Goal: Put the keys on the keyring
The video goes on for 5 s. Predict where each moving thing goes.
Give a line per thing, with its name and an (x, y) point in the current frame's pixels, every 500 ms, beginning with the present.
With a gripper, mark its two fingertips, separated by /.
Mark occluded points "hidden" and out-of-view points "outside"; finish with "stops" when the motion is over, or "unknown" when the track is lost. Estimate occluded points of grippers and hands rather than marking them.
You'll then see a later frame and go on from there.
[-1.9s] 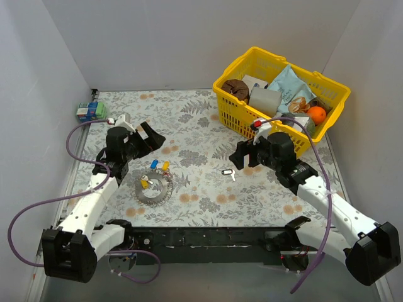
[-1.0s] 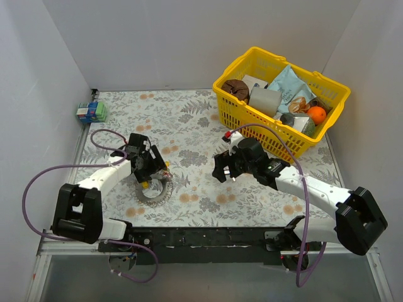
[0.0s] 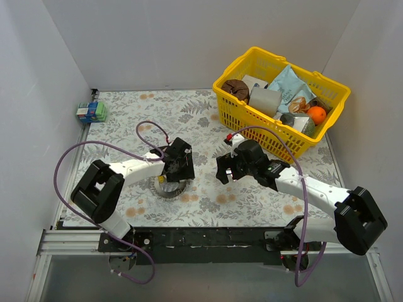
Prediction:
large metal keyring with coloured tags: (171, 183) (176, 183) (178, 182) (178, 182) (183, 186) (184, 187) (184, 187) (184, 187) (184, 187) (188, 188) (192, 189)
robot's left gripper: (179, 181)/(193, 178) (180, 172)/(199, 169) (148, 163)/(166, 154) (152, 174)/(169, 165) (164, 179)/(180, 172) (160, 171)/(177, 165) (160, 175)/(178, 169) (161, 179)/(178, 173) (165, 178)/(179, 173) (171, 183)/(183, 178) (173, 197)/(184, 191)
robot's right gripper: (216, 176)/(232, 167) (218, 176)/(234, 167) (212, 181)/(228, 171) (206, 188)/(221, 178) (203, 189)/(217, 179) (201, 188)/(215, 178) (199, 191)/(213, 183) (195, 186)/(208, 179) (194, 184)/(207, 178) (194, 186)/(205, 181) (196, 179)/(209, 172)

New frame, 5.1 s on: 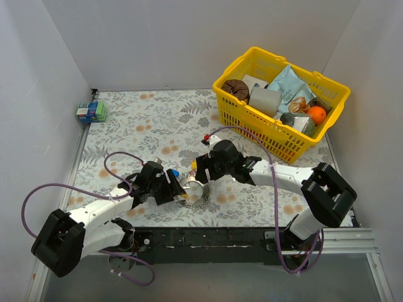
robot's left gripper: (173, 198)/(185, 192) (169, 182)/(185, 175) (171, 186)/(187, 181) (179, 190)/(192, 184) (178, 198)/(192, 193) (171, 177)/(188, 172) (149, 162)/(164, 153) (147, 165)/(161, 157) stops
robot's right gripper: (196, 178)/(208, 171) (196, 177)/(208, 171) (201, 179)/(213, 172) (201, 180)/(213, 173) (199, 180)/(212, 173) (200, 180)/(212, 173) (190, 178)/(199, 172) (183, 175)/(189, 171) (185, 176)/(190, 173) (188, 178)/(191, 177) (187, 177)/(189, 176)

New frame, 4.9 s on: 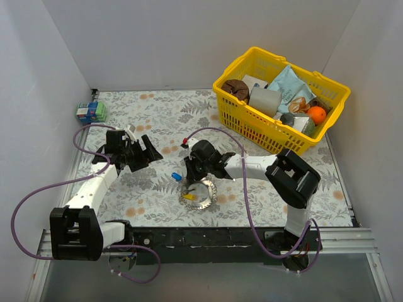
large metal keyring with coloured tags: (198, 192) (198, 192) (196, 190) (182, 176) (186, 185) (189, 184) (186, 180) (200, 184) (197, 181) (197, 174) (200, 177)
robot's left gripper: (148, 164)/(162, 157) (148, 164)/(162, 157) (149, 164)/(162, 157) (147, 160)/(161, 154) (155, 153)/(168, 152) (174, 153)/(183, 159) (179, 151)/(184, 161) (183, 158)/(185, 167) (190, 160)/(192, 167) (195, 164)/(196, 167) (198, 166)/(198, 167)
robot's right gripper: (187, 177)/(189, 176) (188, 178)/(188, 178) (188, 173)/(188, 173) (178, 162)/(178, 162) (201, 184)/(201, 184) (197, 183)/(197, 183) (190, 172)/(190, 172) (197, 168)/(197, 168) stops

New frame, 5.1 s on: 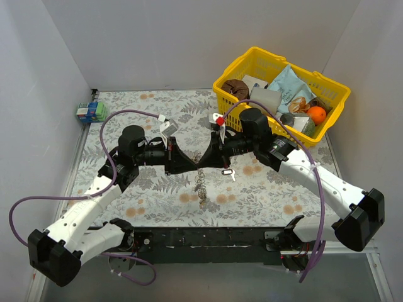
robot's left gripper: (198, 166)/(198, 167) (197, 166)/(197, 167) (196, 164)/(196, 165) (197, 163)/(197, 164) (197, 163)/(197, 164) (197, 163)/(198, 164) (196, 160)/(198, 167) (195, 154)/(200, 167) (198, 161)/(201, 170) (199, 164)/(202, 171) (201, 167)/(203, 171)
robot's right gripper: (197, 165)/(197, 165) (201, 169)/(201, 152) (204, 167)/(203, 153) (202, 163)/(202, 154) (199, 163)/(199, 158) (198, 162)/(198, 162) (199, 164)/(199, 164) (201, 166)/(201, 166) (203, 171)/(203, 171) stops

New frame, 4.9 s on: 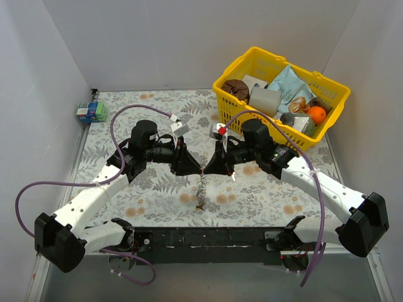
large metal keyring with coloured tags: (202, 183) (203, 184) (204, 184) (203, 184) (199, 183) (193, 187) (194, 189) (196, 190) (201, 185) (199, 186) (201, 188)
robot's left gripper: (200, 166)/(202, 171) (201, 170)/(202, 172) (202, 173)/(202, 173) (200, 174)/(200, 175) (197, 172)/(197, 173) (191, 175)/(192, 176) (191, 178)/(191, 179) (193, 177)/(193, 179) (199, 172)/(199, 174) (198, 174)/(198, 175) (198, 177)/(198, 178)
robot's right gripper: (203, 171)/(203, 171) (203, 171)/(203, 171) (203, 171)/(203, 171) (203, 169)/(205, 158) (213, 162)/(219, 145) (216, 169)/(222, 151) (216, 170)/(222, 152) (216, 171)/(223, 154) (216, 171)/(223, 154) (216, 170)/(224, 155) (219, 166)/(232, 156)

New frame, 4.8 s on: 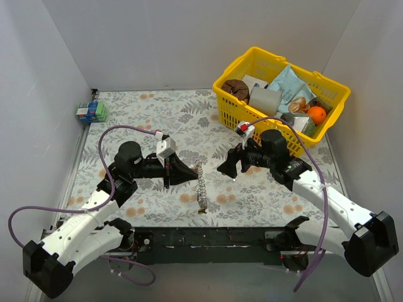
large metal keyring with coloured tags: (201, 187) (202, 191) (203, 191) (206, 194) stops
robot's left gripper: (198, 175)/(198, 176) (199, 179)/(199, 180) (202, 180)/(202, 181) (203, 183)/(204, 184) (206, 186)/(206, 187) stops
robot's right gripper: (217, 168)/(229, 156) (223, 161)/(237, 153) (229, 165)/(242, 160) (229, 170)/(240, 167) (228, 169)/(236, 168) (230, 168)/(232, 168) (230, 169)/(230, 169) (228, 166)/(228, 166) (229, 163)/(229, 163) (232, 161)/(232, 161) (234, 162)/(234, 162)

